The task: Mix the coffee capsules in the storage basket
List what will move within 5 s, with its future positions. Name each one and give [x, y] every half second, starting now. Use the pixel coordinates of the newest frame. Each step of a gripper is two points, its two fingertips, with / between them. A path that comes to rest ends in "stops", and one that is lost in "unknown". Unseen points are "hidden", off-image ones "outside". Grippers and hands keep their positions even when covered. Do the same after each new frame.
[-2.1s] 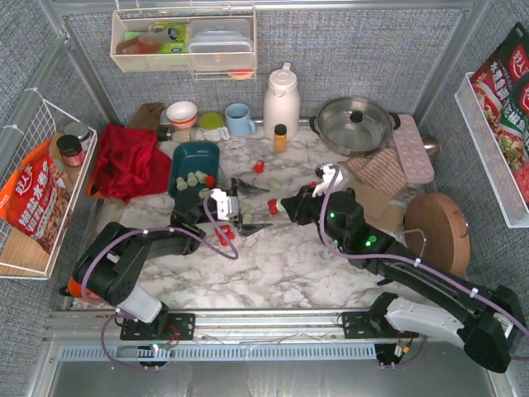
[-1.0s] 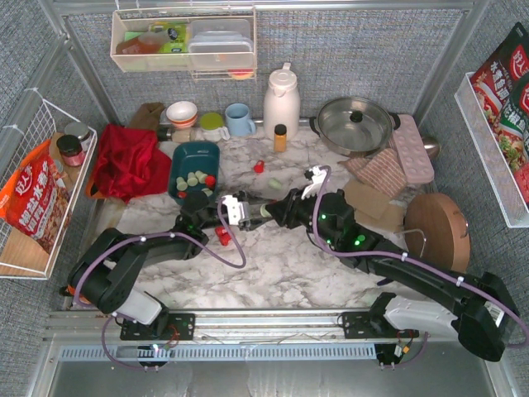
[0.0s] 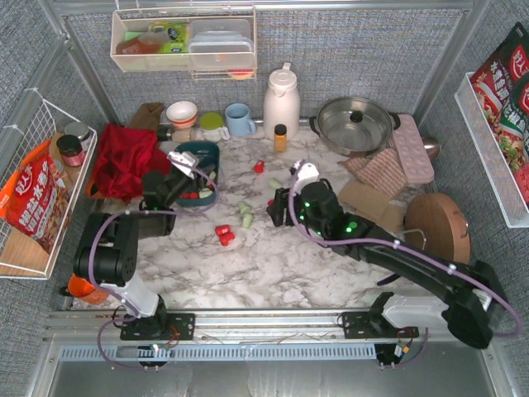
pale green coffee capsule: [211, 176] [193, 190] [193, 190] [193, 190] hidden hidden [193, 190] stops
pale green coffee capsule: [247, 220] hidden hidden hidden hidden hidden hidden [253, 202] [251, 194] hidden hidden
robot's left gripper: [205, 157]/[216, 166] [187, 145]/[212, 156] [179, 136]/[208, 138] [185, 146]/[213, 148] [203, 158]/[228, 166] [242, 178]/[257, 205] [262, 192]/[271, 222] [263, 195]/[270, 212] [249, 179]/[258, 192] [193, 153]/[206, 157] [172, 154]/[197, 157]
robot's right gripper: [268, 208]/[284, 203] [243, 217]/[259, 212] [239, 221]/[254, 219] [245, 219]/[253, 218] [251, 214]/[259, 213] [263, 201]/[270, 200] [259, 202]/[266, 200] [253, 204]/[260, 202] [263, 198]/[279, 194] [278, 199]/[295, 196] [250, 209]/[268, 204]

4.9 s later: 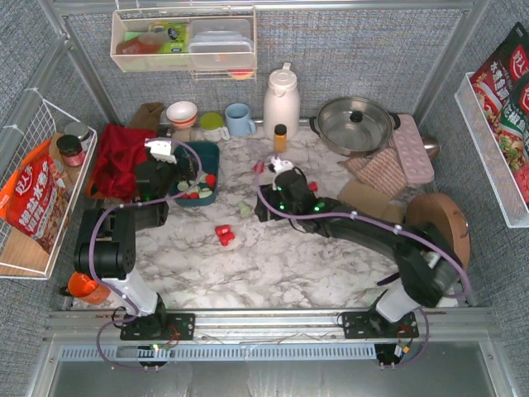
pale green coffee capsule: [245, 208] [245, 208] hidden hidden [250, 211] [250, 211] [252, 213] hidden hidden hidden [246, 191]
robot's left gripper: [172, 154]/[197, 157] [171, 149]/[196, 152] [170, 143]/[195, 147] [184, 145]/[208, 152] [204, 151]/[226, 167] [187, 144]/[214, 156] [182, 143]/[210, 153] [189, 145]/[216, 157] [236, 166]/[252, 192] [255, 179]/[264, 209] [253, 181]/[261, 201]
robot's right gripper: [255, 210]/[273, 205] [235, 204]/[250, 197] [238, 207]/[247, 201] [245, 204]/[253, 200] [253, 194]/[264, 189] [238, 199]/[249, 193] [243, 213]/[250, 208] [252, 206]/[259, 203] [261, 182]/[268, 181] [251, 182]/[257, 181] [242, 188]/[248, 186]

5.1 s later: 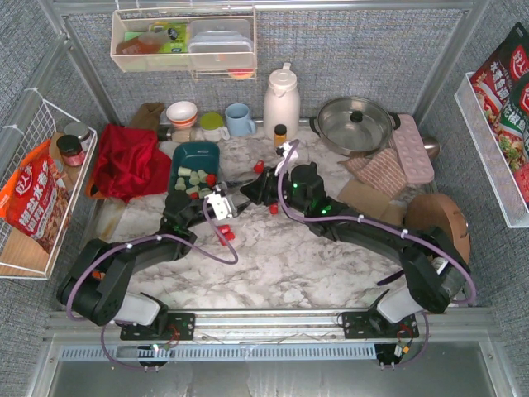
pale green coffee capsule: [246, 191] [234, 182] [199, 161] [194, 171] [193, 176] [193, 176] [193, 176] [193, 176] hidden [193, 176] [193, 176]
red coffee capsule: [226, 238] [226, 238] [226, 238] [226, 238] [226, 238] [226, 238] hidden hidden hidden [264, 190] [257, 192]
robot's left gripper: [253, 182]/[260, 198] [246, 178]/[254, 192] [198, 154]/[211, 162] [177, 154]/[201, 165] [170, 144]/[195, 151] [157, 140]/[184, 142] [155, 138]/[183, 141] [156, 140]/[183, 142] [162, 138]/[188, 142] [224, 158]/[241, 184] [253, 180]/[261, 206]
robot's right gripper: [242, 187]/[248, 185] [256, 179]/[268, 177] [275, 190]/[291, 185] [270, 208]/[286, 202] [231, 224]/[247, 215] [215, 234]/[230, 222] [222, 239]/[236, 228] [223, 240]/[235, 231] [229, 230]/[239, 223] [263, 195]/[274, 192] [251, 195]/[261, 192]

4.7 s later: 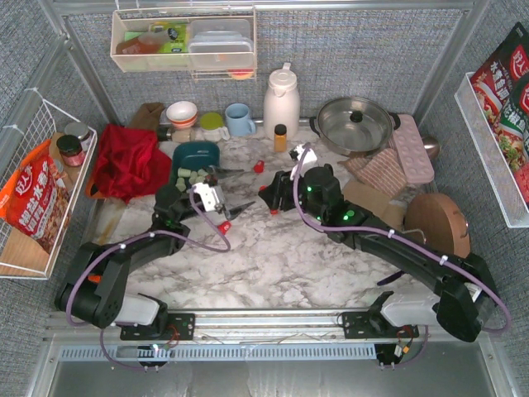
red coffee capsule: [264, 190] [253, 194] [242, 190] [221, 185] [192, 183] stops
red coffee capsule: [273, 206] [273, 206] [273, 206] [273, 206] [273, 207] [267, 205] [259, 201] [252, 197] hidden hidden hidden
robot's left gripper: [244, 171]/[255, 201] [256, 183]/[262, 206] [258, 187]/[262, 201] [208, 160]/[218, 168] [174, 153]/[197, 160] [200, 152]/[220, 169] [252, 177]/[261, 207] [257, 180]/[266, 208] [250, 180]/[257, 195] [190, 149]/[213, 161] [176, 147]/[200, 154]
robot's right gripper: [261, 192]/[272, 188] [247, 197]/[256, 194] [246, 198]/[260, 194] [267, 200]/[285, 195] [265, 206]/[280, 199] [276, 207]/[283, 205] [266, 194]/[272, 193] [248, 201]/[254, 199] [250, 194]/[263, 191] [238, 208]/[254, 201] [216, 223]/[231, 212]

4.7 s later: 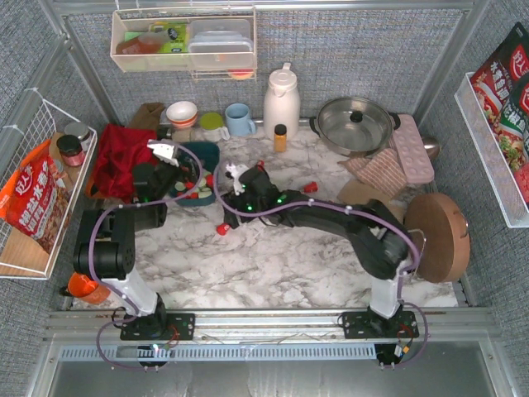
red coffee capsule: [223, 227] hidden hidden hidden [265, 190] [259, 189] [250, 184] [239, 174] [221, 153] hidden [209, 165]
robot's left gripper: [181, 152]/[204, 160] [172, 143]/[197, 150] [172, 144]/[196, 150] [186, 147]/[210, 158] [236, 166]/[248, 194] [257, 179]/[265, 211] [256, 181]/[263, 201] [251, 176]/[258, 191] [210, 145]/[223, 152] [200, 142]/[217, 145] [201, 144]/[225, 151]
robot's right gripper: [224, 219]/[241, 209] [215, 227]/[229, 215] [222, 228]/[231, 220] [231, 218]/[239, 212] [261, 194]/[270, 191] [253, 192]/[261, 188] [248, 194]/[256, 190] [253, 190]/[267, 185] [298, 177]/[316, 177] [297, 181]/[318, 176] [302, 191]/[320, 184]

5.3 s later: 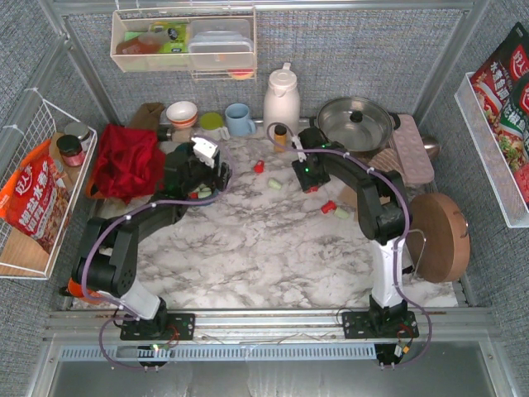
red coffee capsule: [311, 187] [311, 189] [310, 187] [310, 188] [311, 185] hidden hidden hidden hidden [245, 175] hidden
robot's left gripper: [212, 157]/[234, 170] [225, 159]/[244, 177] [244, 169]/[258, 193] [244, 168]/[258, 193] [244, 169]/[258, 193] [257, 180]/[267, 208] [261, 181]/[271, 208] [264, 186]/[268, 198] [264, 185]/[267, 194] [246, 171]/[251, 179] [214, 152]/[221, 157]
robot's right gripper: [306, 189]/[317, 185] [309, 190]/[317, 186] [300, 183]/[320, 179] [300, 186]/[319, 183] [306, 188]/[317, 186] [283, 185]/[294, 184] [259, 190]/[267, 189] [255, 192]/[263, 191] [256, 190]/[269, 190] [283, 178]/[302, 176] [316, 197]/[335, 196]

